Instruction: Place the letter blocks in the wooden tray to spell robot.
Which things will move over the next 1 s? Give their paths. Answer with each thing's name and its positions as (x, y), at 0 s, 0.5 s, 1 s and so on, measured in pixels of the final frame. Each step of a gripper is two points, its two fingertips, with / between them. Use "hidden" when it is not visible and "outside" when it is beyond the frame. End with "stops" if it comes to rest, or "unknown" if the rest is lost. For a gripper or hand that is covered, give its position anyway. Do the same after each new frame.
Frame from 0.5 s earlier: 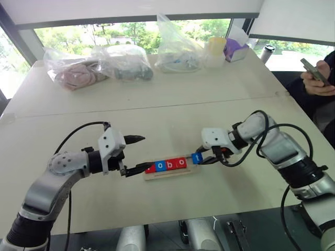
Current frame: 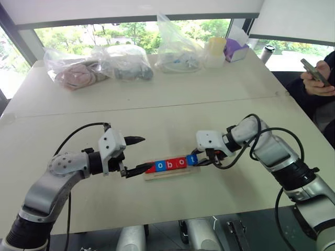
right gripper: (191, 154)/(193, 166) (190, 156)/(192, 167) (188, 151)/(193, 174)

